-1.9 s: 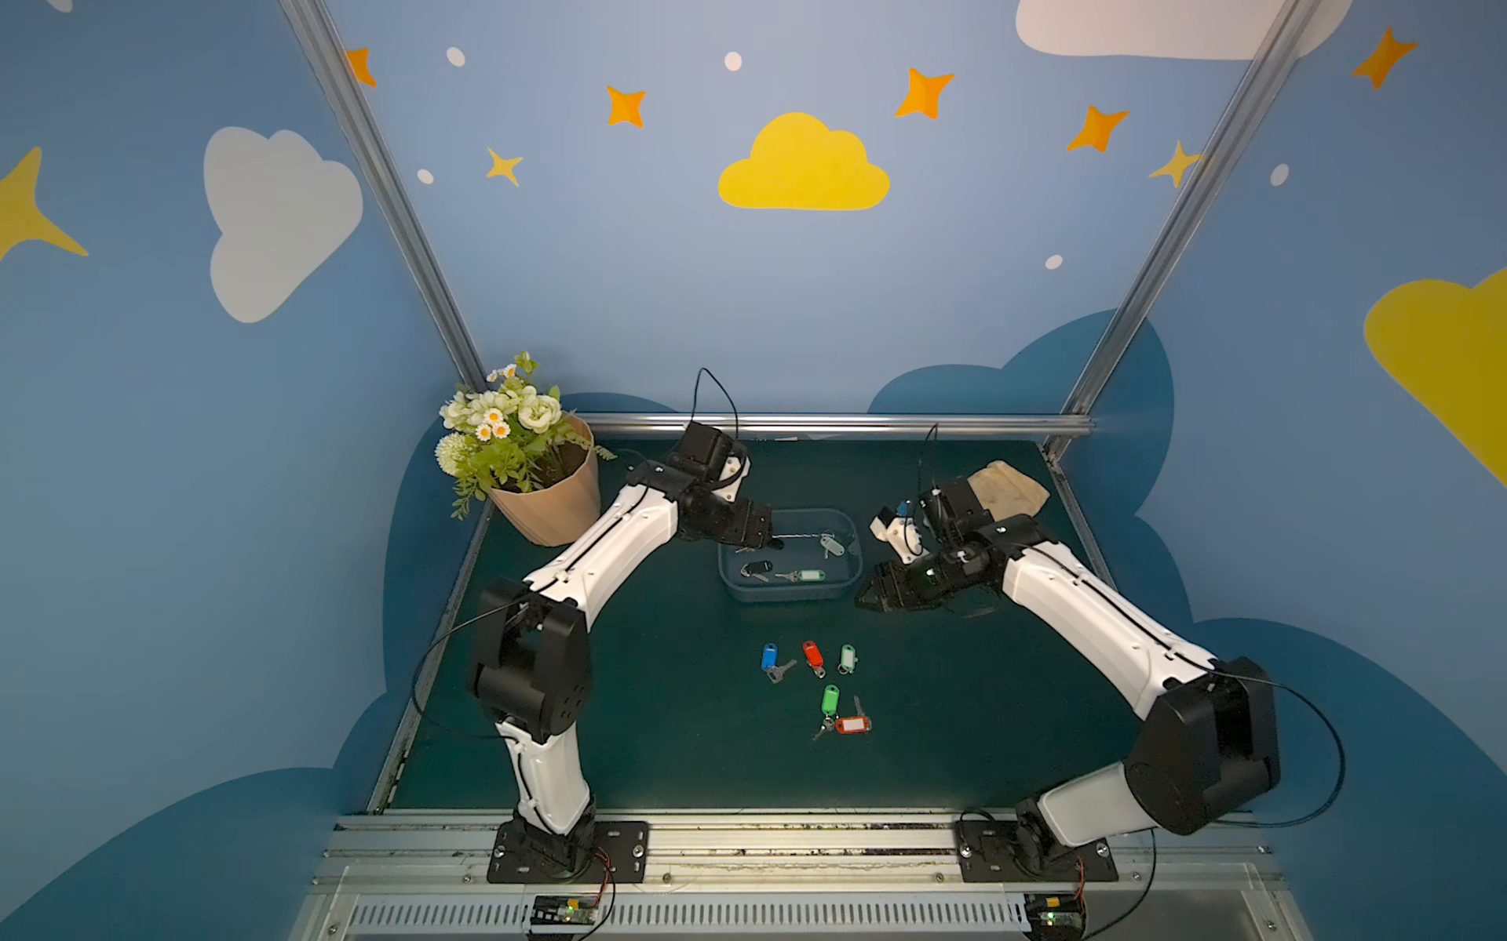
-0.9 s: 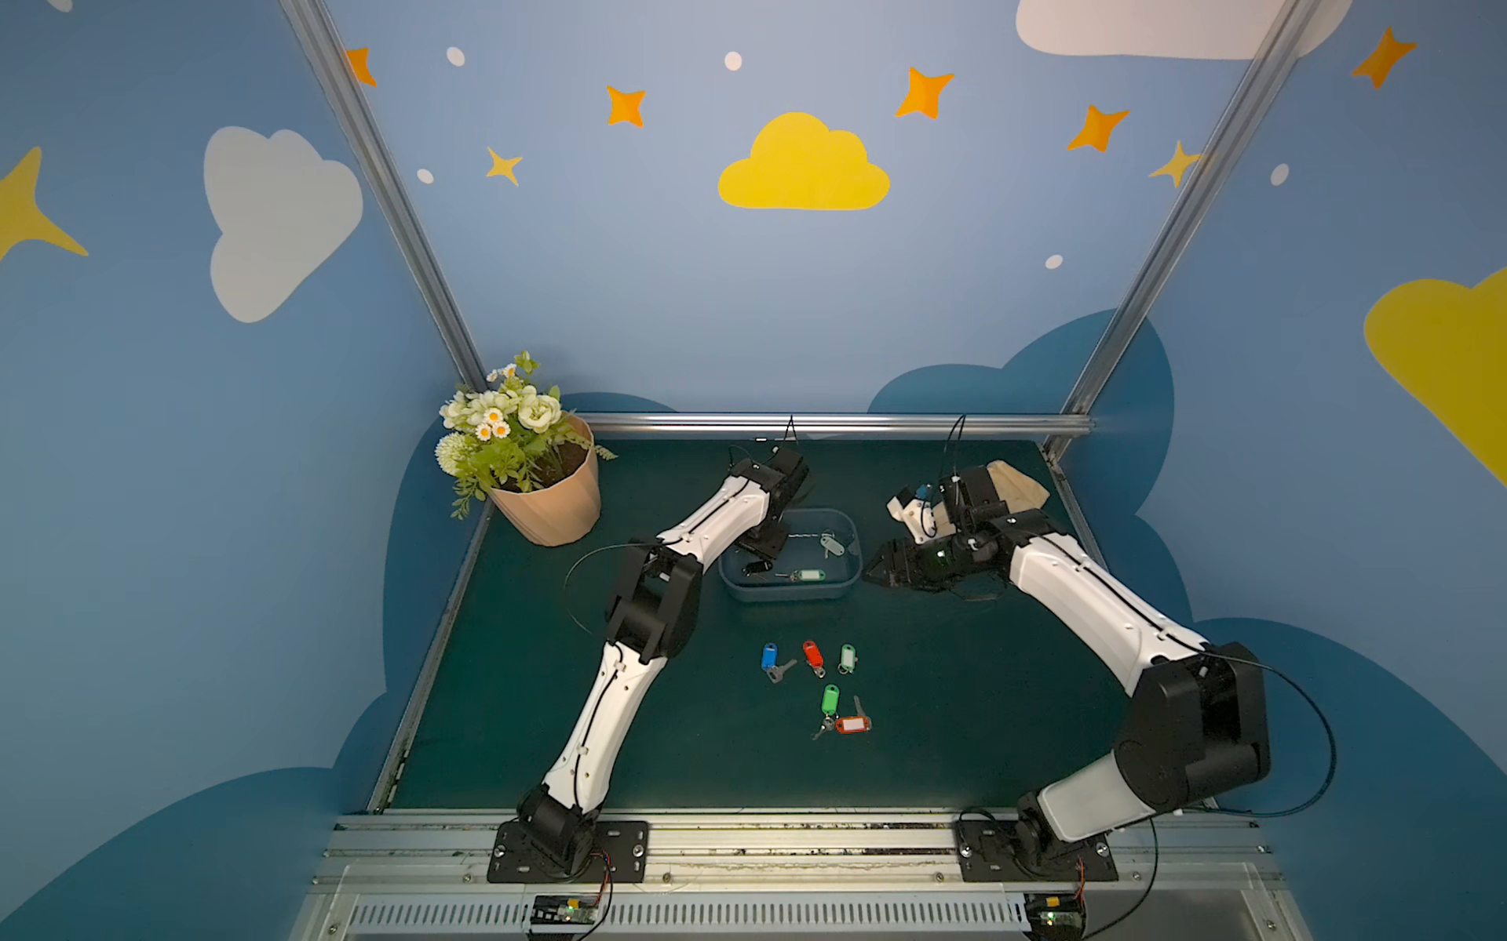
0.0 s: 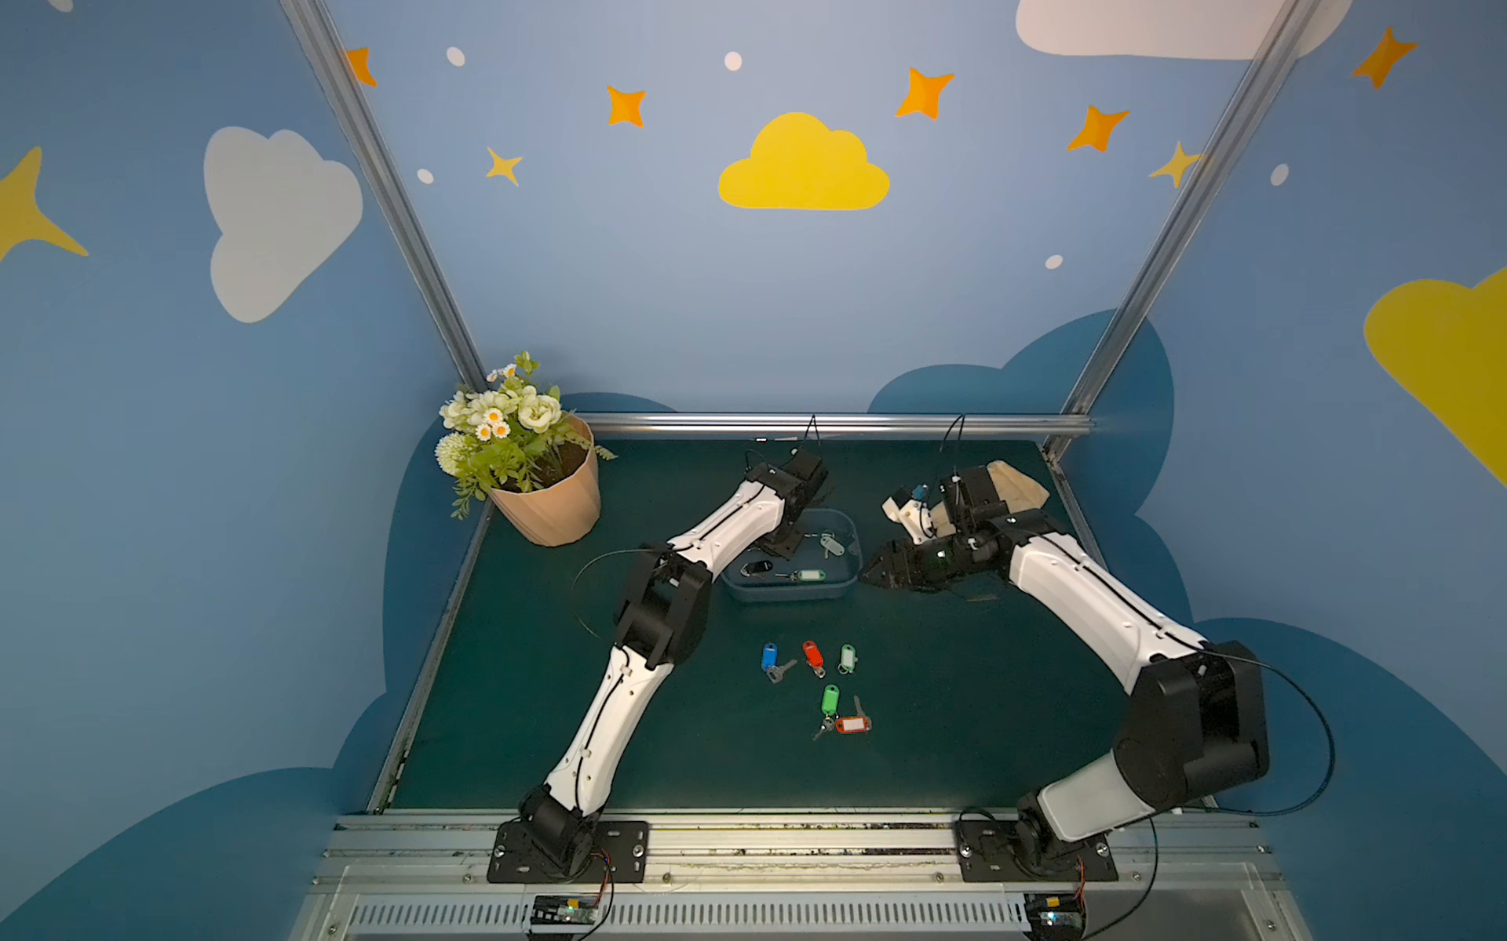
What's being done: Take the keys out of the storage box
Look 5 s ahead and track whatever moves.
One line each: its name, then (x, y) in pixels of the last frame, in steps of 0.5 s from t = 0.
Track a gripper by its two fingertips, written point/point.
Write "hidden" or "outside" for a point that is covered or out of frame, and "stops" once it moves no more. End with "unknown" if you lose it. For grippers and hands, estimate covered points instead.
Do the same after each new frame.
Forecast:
left gripper: (779, 550)/(787, 550) (775, 536)/(782, 536) (772, 623)/(777, 619) (756, 715)/(761, 710) (753, 732)/(758, 727) (759, 733)/(764, 728) (763, 734)/(768, 729) (756, 733)/(774, 721) (758, 711)/(777, 697) (762, 661)/(775, 624) (746, 623)/(753, 581)
right gripper: (862, 579)/(869, 560) (857, 574)/(864, 555) (826, 536)/(836, 522) (819, 546)/(841, 541) (812, 548)/(836, 546) (811, 550)/(834, 547) (810, 550)/(834, 548) (810, 550)/(830, 547) (811, 553)/(826, 549) (816, 550)/(823, 548) (810, 536)/(817, 534)

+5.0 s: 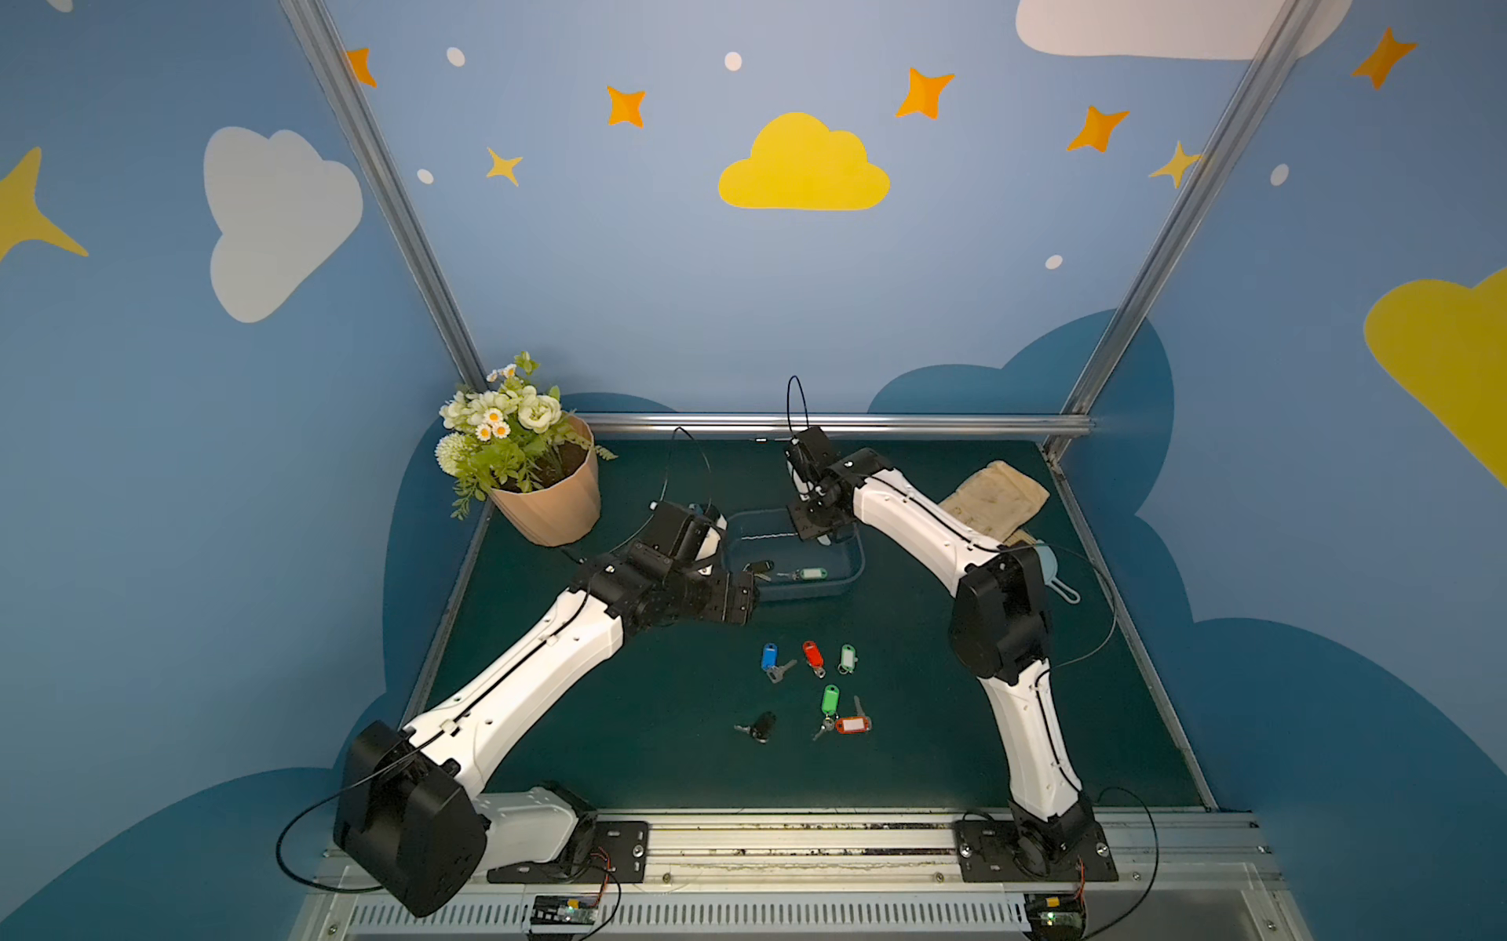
key with pale blue tag: (824, 536) (819, 534) (812, 510) (834, 652) (867, 760) (872, 775) stops
left gripper: (746, 623)/(753, 581) (753, 581)/(756, 541) (770, 550)/(772, 515) (768, 517)/(771, 487) (771, 503)/(773, 475) (775, 504)/(775, 476) (775, 510)/(776, 483) (783, 526)/(788, 499) (801, 550)/(808, 522) (732, 532)/(730, 505) (702, 525)/(698, 498)
right gripper: (810, 536)/(817, 534) (805, 532)/(812, 529) (815, 503)/(819, 499) (840, 641)/(845, 642) (870, 746)/(874, 749) (873, 765)/(878, 767) (867, 760)/(877, 763) (864, 696)/(880, 692) (869, 546)/(876, 522) (788, 559)/(802, 551) (756, 566)/(772, 565)

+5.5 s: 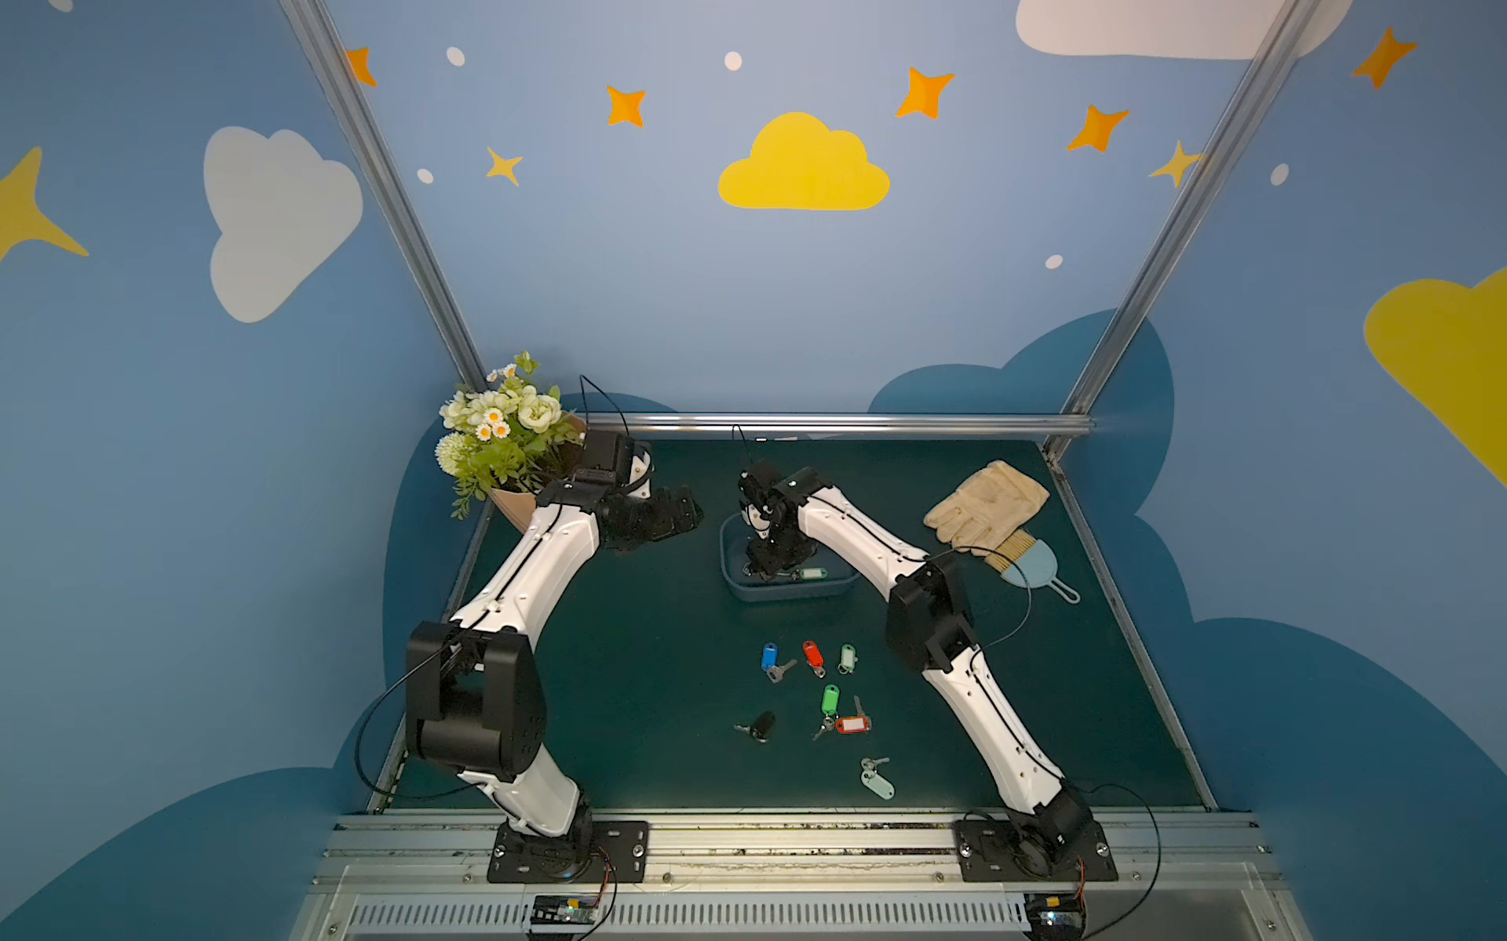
left gripper: (699, 525)/(695, 496) (699, 525)/(695, 499) (697, 534)/(690, 506) (694, 536)/(688, 509) (691, 540)/(686, 512) (689, 543)/(684, 514) stops
right gripper: (756, 569)/(772, 569) (772, 562)/(784, 562) (765, 553)/(787, 550) (758, 559)/(783, 557) (757, 562)/(783, 560) (759, 560)/(785, 558) (760, 557)/(786, 557) (763, 557)/(789, 556) (776, 564)/(799, 561) (787, 567)/(808, 562) (763, 548)/(789, 546)

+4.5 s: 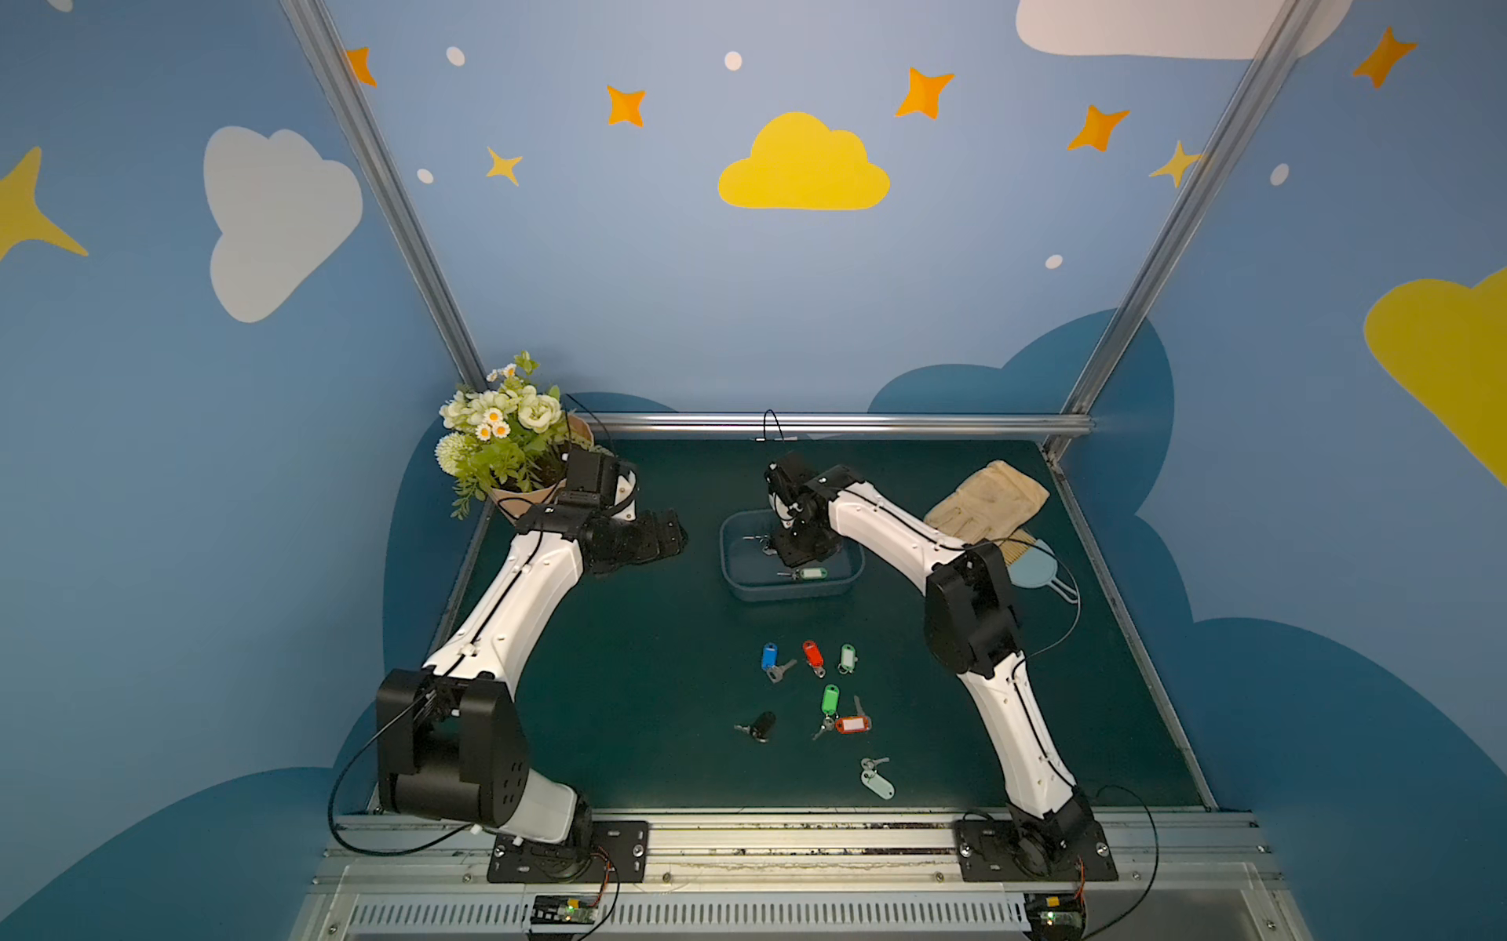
key with black and white tag: (770, 543) (777, 548) (779, 548) hidden hidden (784, 567) hidden hidden (791, 553) (790, 558) (810, 701)
left gripper: (685, 550)/(681, 520) (683, 550)/(678, 520) (681, 550)/(678, 520) (681, 550)/(678, 520) (681, 550)/(678, 520) (681, 551)/(678, 520) (680, 553)/(678, 524) (679, 553)/(676, 523) (678, 553)/(676, 522) (684, 549)/(680, 518) (706, 525)/(702, 496)
right gripper: (787, 567)/(808, 562) (763, 548)/(789, 546) (761, 555)/(789, 555) (779, 565)/(799, 559) (786, 572)/(802, 567) (770, 572)/(791, 567) (773, 576)/(791, 574) (776, 576)/(787, 574) (783, 560)/(791, 558) (790, 555)/(797, 558) (812, 696)/(819, 699)

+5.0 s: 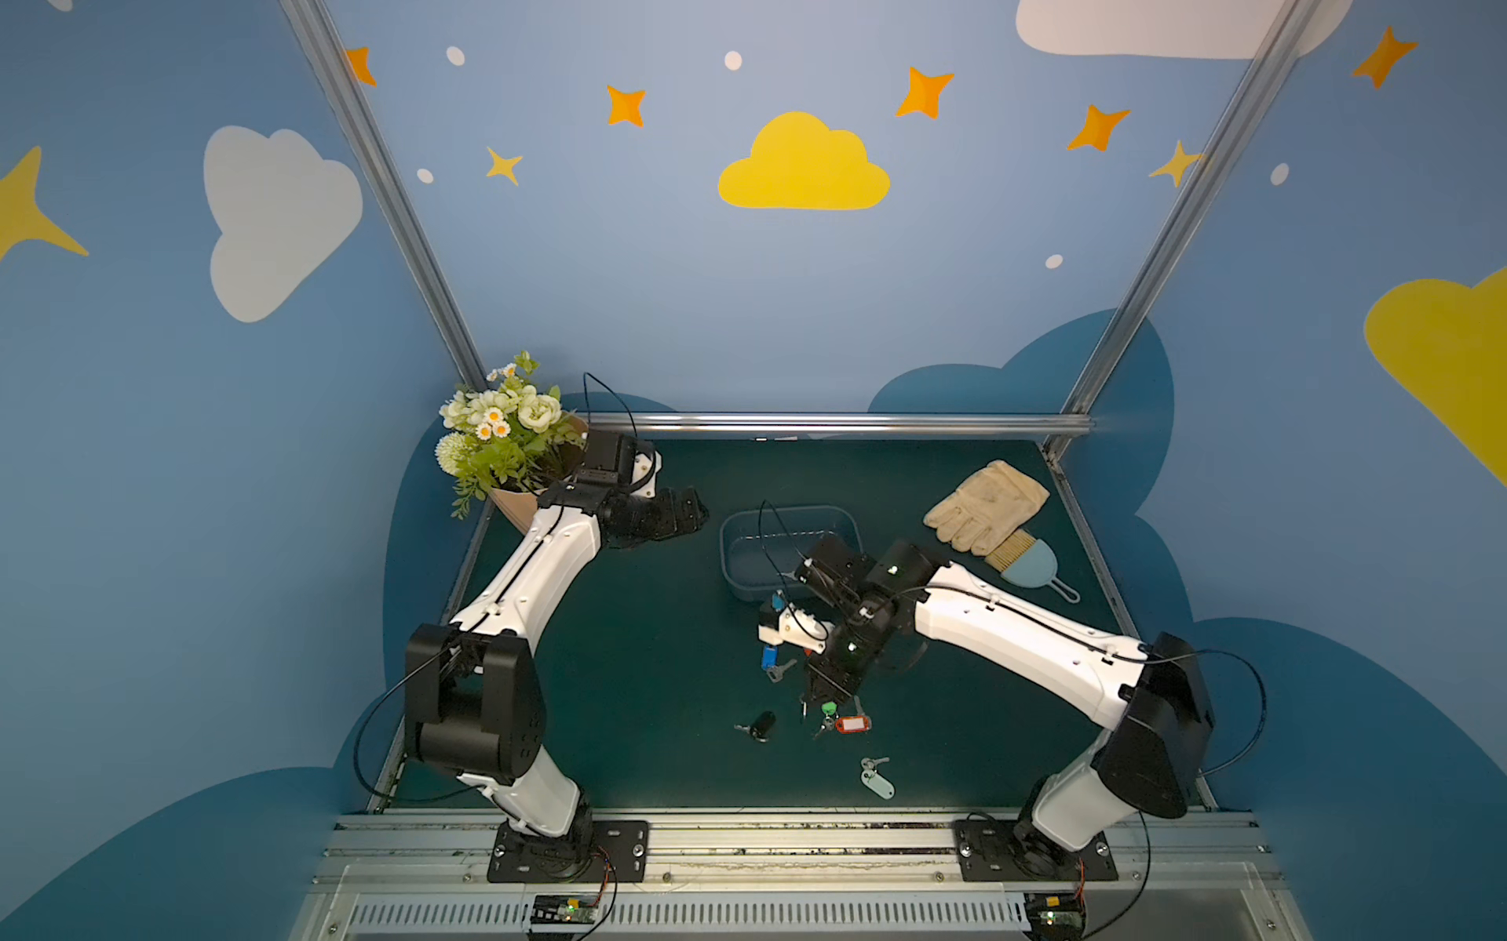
key with black and white tag: (810, 701) (828, 746) (828, 765) (825, 777) stops
left gripper: (706, 525)/(702, 496) (730, 534)/(725, 506) (731, 542)/(727, 512) (726, 550)/(723, 517) (724, 547)/(723, 513) (743, 544)/(745, 511) (720, 548)/(720, 515) (716, 546)/(713, 515) (716, 546)/(711, 515) (702, 546)/(697, 515) (697, 541)/(690, 510)
right gripper: (812, 696)/(819, 699) (828, 741)/(835, 744) (825, 766)/(837, 769) (818, 786)/(836, 790) (819, 717)/(839, 728) (826, 580)/(843, 600) (784, 540)/(813, 542) (813, 560)/(847, 559) (751, 590)/(770, 609) (761, 588)/(782, 602) (770, 598)/(789, 607)

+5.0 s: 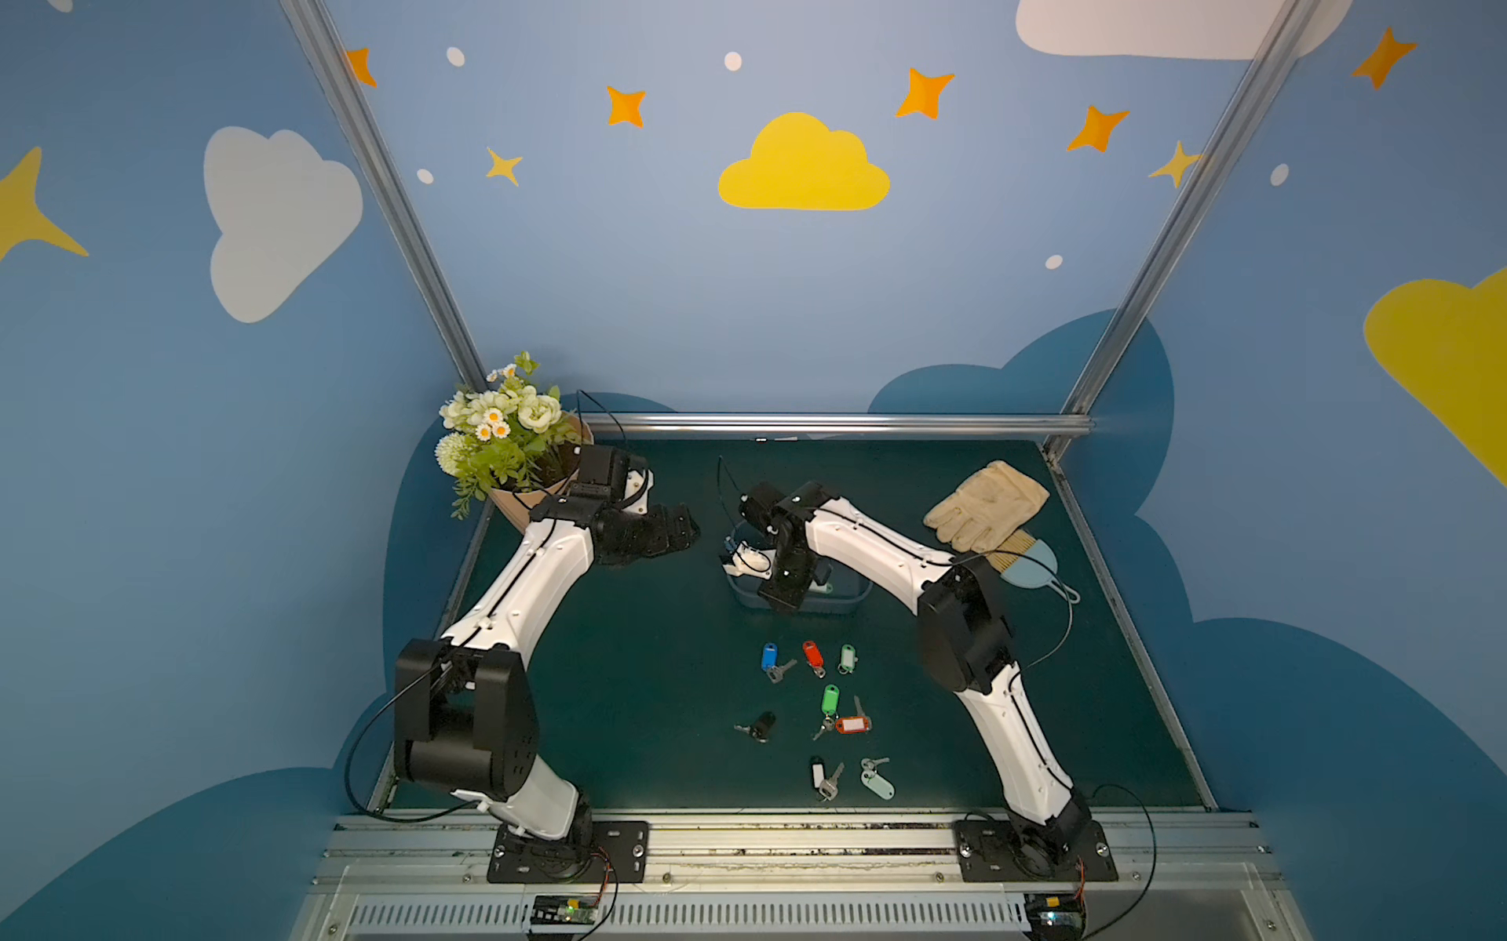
key with mint green tag: (815, 586) (832, 575) hidden (836, 595) (836, 595) (836, 595) (836, 595) (836, 593) (836, 590) (835, 578) (834, 555)
left gripper: (697, 541)/(690, 510) (695, 541)/(690, 510) (693, 541)/(688, 510) (692, 541)/(687, 510) (696, 529)/(692, 500) (708, 529)/(704, 500) (713, 529)/(709, 501) (713, 529)/(708, 500) (712, 528)/(707, 499) (715, 518)/(709, 491) (723, 499)/(716, 473)
right gripper: (770, 598)/(789, 607) (781, 576)/(794, 582) (771, 569)/(785, 574) (769, 581)/(789, 585) (825, 565)/(844, 572) (842, 569)/(867, 571) (854, 567)/(886, 569) (857, 561)/(890, 564) (854, 556)/(883, 558) (848, 545)/(873, 546) (838, 527)/(862, 527)

